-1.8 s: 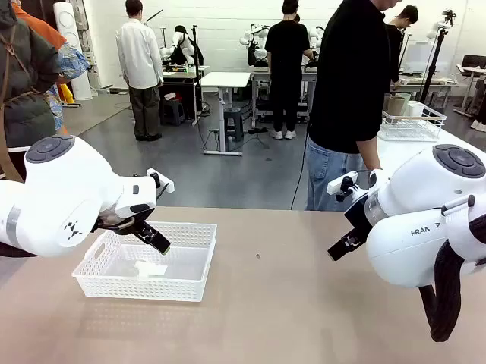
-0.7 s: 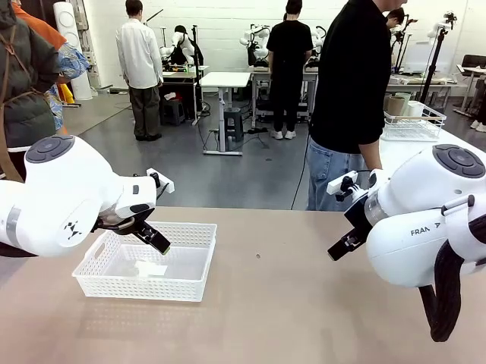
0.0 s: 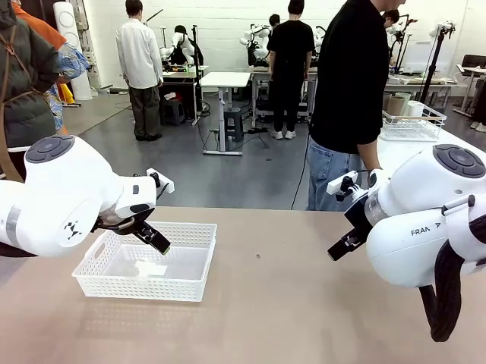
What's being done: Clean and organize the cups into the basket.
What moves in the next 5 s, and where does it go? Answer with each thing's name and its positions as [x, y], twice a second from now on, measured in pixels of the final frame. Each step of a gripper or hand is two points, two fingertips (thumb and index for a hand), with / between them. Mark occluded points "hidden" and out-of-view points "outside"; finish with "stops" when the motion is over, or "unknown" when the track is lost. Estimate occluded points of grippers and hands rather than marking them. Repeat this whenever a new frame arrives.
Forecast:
brown cup: [395, 108] [395, 108] [395, 108] [399, 103] [410, 89] [416, 80] hidden hidden hidden hidden hidden
blue cloth: hidden hidden hidden hidden hidden [429, 103] [417, 82] [419, 87] [419, 90] [413, 94] [411, 104]
hand on the right: outside outside outside outside outside [439, 77]/[446, 81] [417, 65]/[423, 72] [422, 71]/[429, 76] [428, 72]/[434, 78] [409, 71]/[418, 75] [417, 75]/[424, 82]
hand on the left: outside outside outside [406, 96]/[414, 92] [412, 83]/[415, 76] [416, 74]/[416, 67] outside outside [403, 77]/[407, 74] outside outside
robot's left gripper: [165, 250]/[141, 233] [162, 246]/[139, 227] [124, 224]/[107, 196] [102, 218]/[87, 184] [108, 215]/[92, 194] [65, 175]/[60, 193] [18, 158]/[10, 190] outside outside outside outside
robot's right gripper: [358, 239]/[332, 256] [359, 229]/[334, 249] [391, 236]/[367, 266] [401, 238]/[378, 271] [395, 240]/[370, 264] [419, 231]/[411, 220] [472, 238]/[476, 214] outside outside stops

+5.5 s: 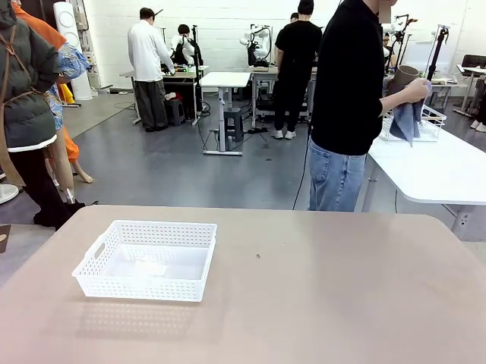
brown cup: [402, 81] [396, 123] [385, 179] [374, 234] [369, 256] stops
blue cloth: [409, 114] [405, 123] [401, 128] [396, 133] [393, 132] [383, 130] [368, 130] [374, 129] [385, 133] [391, 130] [396, 119]
hand on the right: [424, 80]/[430, 89] [416, 106]/[421, 113] [393, 162]/[392, 170] [371, 217]/[363, 227] [390, 195]/[388, 204] [406, 130]/[410, 138] [384, 97]/[388, 105] [391, 98]/[396, 105] [409, 101]/[415, 108] [409, 98]/[415, 104] [409, 91]/[414, 95]
hand on the left: outside [404, 85]/[411, 84] [401, 94]/[409, 97] [398, 103]/[407, 111] [398, 105]/[405, 111] [389, 99]/[394, 102] [373, 94]/[378, 96] [380, 94]/[387, 96] [392, 97]/[399, 98] [397, 94]/[404, 95] [396, 90]/[402, 89]
robot's left gripper: outside outside outside outside outside [1, 188]/outside [50, 215]/[8, 214] [83, 229]/[41, 225] [106, 243]/[65, 247] [106, 240]/[65, 244] [107, 248]/[66, 249]
robot's right gripper: outside outside outside outside outside outside outside outside outside outside [476, 266]/outside

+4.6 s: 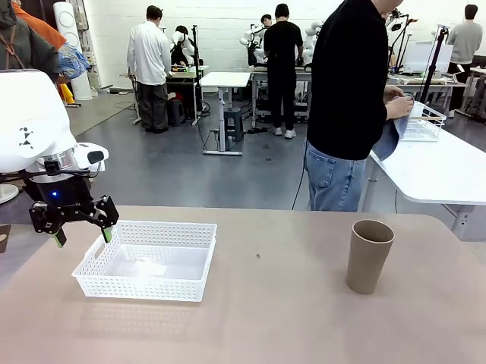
blue cloth: [392, 129] [398, 116] [390, 111] [376, 112] [377, 111] [400, 98] [409, 97] stops
hand on the right: [409, 97]/[414, 102] [409, 89]/[414, 93] [399, 82]/[404, 87] [387, 82]/[391, 87] [389, 84]/[395, 88] [401, 70]/[415, 77] [417, 76]/[432, 80] [421, 78]/[434, 81] [420, 79]/[432, 81] [418, 81]/[430, 82] [416, 82]/[428, 83]
hand on the left: [397, 93]/[405, 95] [395, 89]/[402, 87] outside [377, 80]/[386, 77] [379, 81]/[386, 77] outside [392, 83]/[397, 78] stops
robot's left gripper: [106, 240]/[65, 244] [108, 254]/[67, 252] [109, 268]/[69, 262] [109, 268]/[69, 262] [104, 262]/[64, 257] [106, 265]/[66, 260] [106, 265]/[66, 260] [100, 261]/[61, 260] [98, 264]/[61, 265] [106, 272]/[71, 269] [109, 268]/[76, 262]
robot's right gripper: outside [468, 272]/outside [438, 278]/[461, 303] [416, 266]/[432, 290] [413, 261]/[426, 283] [413, 260]/[426, 283] [413, 260]/[426, 283] [403, 260]/[421, 288] [397, 262]/[416, 291] [382, 261]/[395, 285] [375, 262]/[388, 284]

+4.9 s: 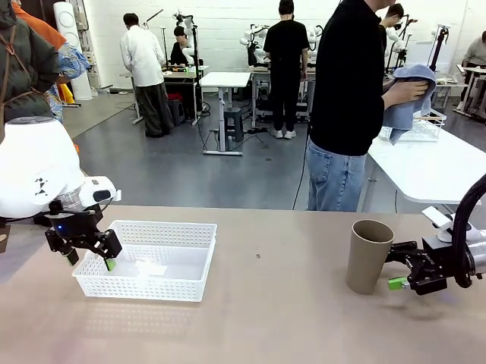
white plastic basket: [147, 261] [147, 261] [147, 261] [147, 261] [147, 261] [147, 261] [147, 261] [147, 261] [151, 262] [175, 264] [199, 266]
brown cup: [369, 256] [364, 256] [361, 255] [358, 253] [355, 252] [352, 252] [352, 253] [352, 253] [359, 248] [391, 224] [422, 200]
blue cloth: [408, 99] [405, 100] [403, 99] [399, 99] [397, 101] [395, 103] [394, 106] [394, 110] [395, 111] [398, 111] [401, 111]
hand on the right: [417, 82]/[428, 83] [412, 84]/[424, 85] [410, 84]/[422, 85] [407, 84]/[420, 86] [405, 84]/[418, 86] [404, 86]/[417, 89] [403, 89]/[417, 93] [404, 90]/[418, 94] [405, 91]/[419, 95] [408, 91]/[422, 95] [411, 91]/[424, 95]
hand on the left: [393, 84]/[398, 80] [388, 85]/[393, 82] outside outside outside outside outside outside [381, 93]/[386, 90] [384, 93]/[389, 90] [386, 93]/[392, 90]
robot's left gripper: [110, 268]/[76, 263] [108, 268]/[75, 262] [108, 269]/[75, 262] [104, 272]/[71, 264] [102, 279]/[67, 274] [102, 284]/[67, 279] [97, 287]/[72, 283] [89, 288]/[80, 286] [86, 287]/[84, 287] [96, 289]/[94, 289] [129, 296]/[127, 295]
robot's right gripper: [376, 262]/[388, 284] [369, 259]/[381, 282] [360, 252]/[371, 273] [351, 251]/[361, 271] [345, 249]/[354, 269] [337, 254]/[347, 273] [336, 266]/[338, 269] [337, 263]/[341, 271] [336, 258]/[346, 275] [357, 255]/[368, 272] [402, 203]/[417, 222]

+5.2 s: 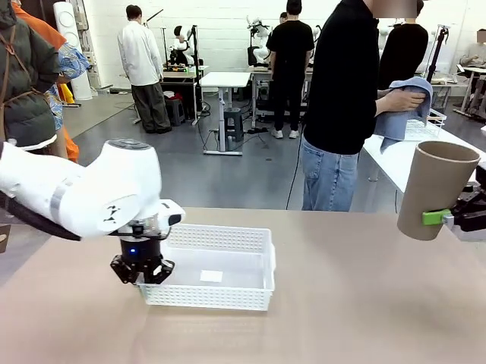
white plastic basket: [208, 267] [239, 270] [258, 271] stops
brown cup: [435, 190] [425, 203] [423, 201] [408, 200] [367, 214] [326, 227] [302, 237] [294, 240] [294, 241] [283, 249] [274, 261]
robot's left gripper: [145, 295]/[142, 295] [176, 293]/[174, 293] [195, 293]/[193, 293] stops
robot's right gripper: [406, 198]/[422, 218] [398, 211]/[414, 230] [399, 210]/[414, 228] [379, 209]/[392, 229] [338, 223]/[344, 242] [331, 238]/[337, 257] [309, 247]/[314, 264] [302, 248]/[308, 265] [302, 248]/[308, 265] [290, 256]/[295, 273] [279, 269]/[285, 284]

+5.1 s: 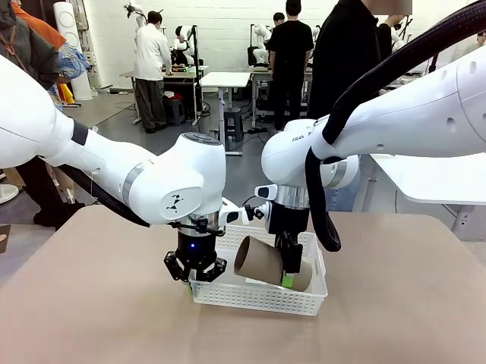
brown cup: [272, 264] [275, 270] [278, 275] [280, 281] stops
brown cup: hidden hidden hidden hidden hidden hidden hidden [397, 114] [391, 156] [383, 210] [374, 263]
blue cloth: hidden hidden hidden hidden hidden [411, 98] [409, 111] [407, 125] [405, 128] [403, 128] [401, 129]
hand on the right: outside outside outside outside outside [412, 91]/[422, 93] [413, 97]/[423, 102] [414, 104]/[423, 111] [398, 142]/[399, 146] [378, 187]/[369, 189] [357, 232]/[339, 231]
hand on the left: outside outside outside outside outside outside outside [399, 99]/[410, 96] [401, 102]/[410, 102] [402, 106]/[411, 110] [403, 109]/[411, 118]
robot's right gripper: [280, 272]/[285, 286] [285, 281]/[290, 295] [288, 284]/[292, 299] [291, 279]/[295, 298] [292, 276]/[296, 296] [329, 237]/[333, 263] [366, 226]/[378, 261] [415, 245]/[433, 283] [451, 255]/[472, 293] [457, 252]/[479, 290] [457, 254]/[479, 291]

